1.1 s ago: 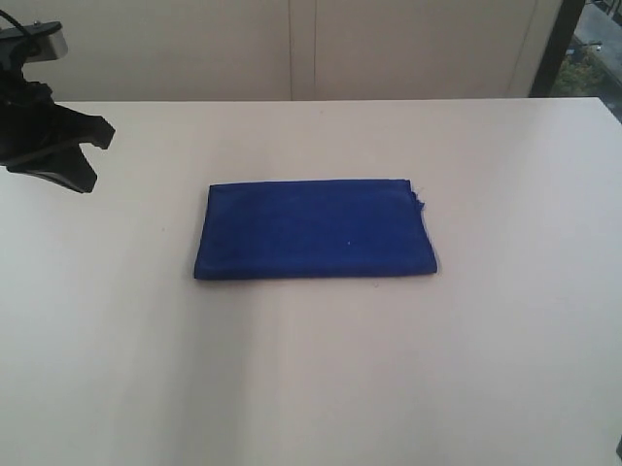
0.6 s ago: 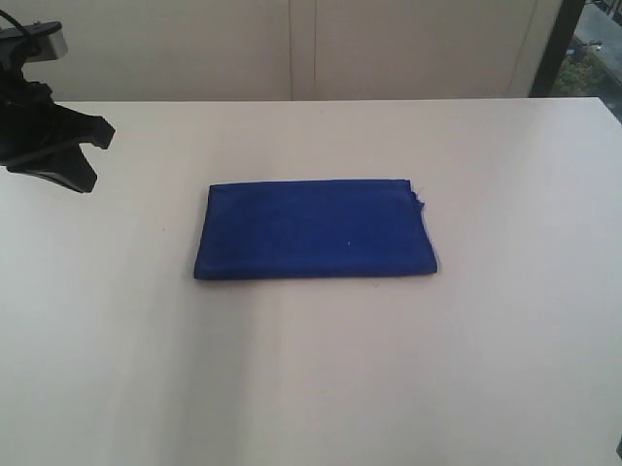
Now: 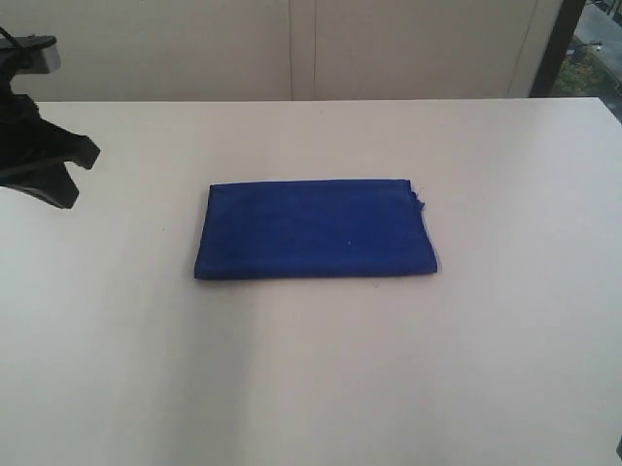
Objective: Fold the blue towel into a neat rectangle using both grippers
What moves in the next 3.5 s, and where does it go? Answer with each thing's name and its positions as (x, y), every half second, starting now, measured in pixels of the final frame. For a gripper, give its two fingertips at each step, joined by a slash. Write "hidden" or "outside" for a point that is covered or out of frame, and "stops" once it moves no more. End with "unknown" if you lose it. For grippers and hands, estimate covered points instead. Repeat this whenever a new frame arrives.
robot's left gripper: (62, 197)/(66, 197) outside outside outside outside stops

